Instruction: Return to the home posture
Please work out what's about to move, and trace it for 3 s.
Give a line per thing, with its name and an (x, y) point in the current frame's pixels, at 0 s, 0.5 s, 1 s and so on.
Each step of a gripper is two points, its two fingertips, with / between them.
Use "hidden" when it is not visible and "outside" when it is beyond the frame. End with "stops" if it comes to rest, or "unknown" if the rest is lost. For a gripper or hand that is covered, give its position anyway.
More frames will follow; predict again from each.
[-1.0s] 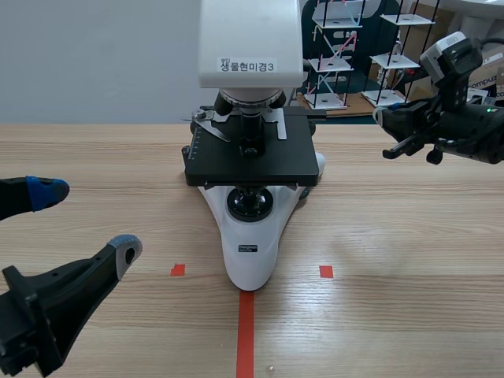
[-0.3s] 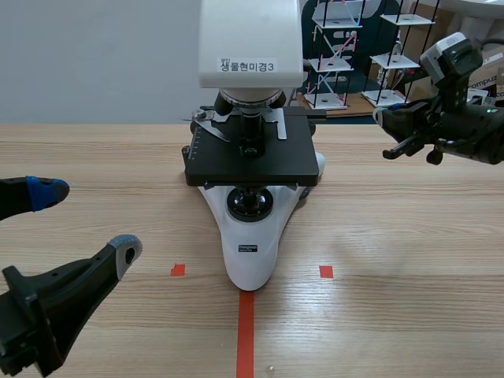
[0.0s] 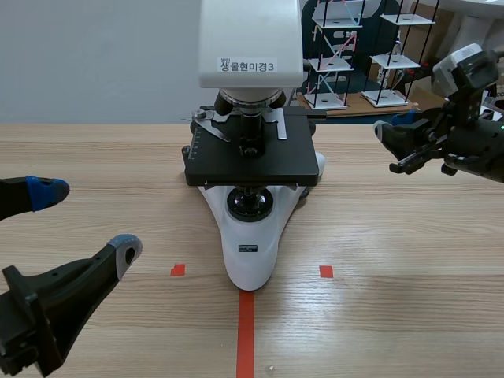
robot's right gripper: (386, 127)/(403, 119) (414, 159)/(486, 127) (406, 227)/(482, 174) (406, 244)/(481, 189) stops

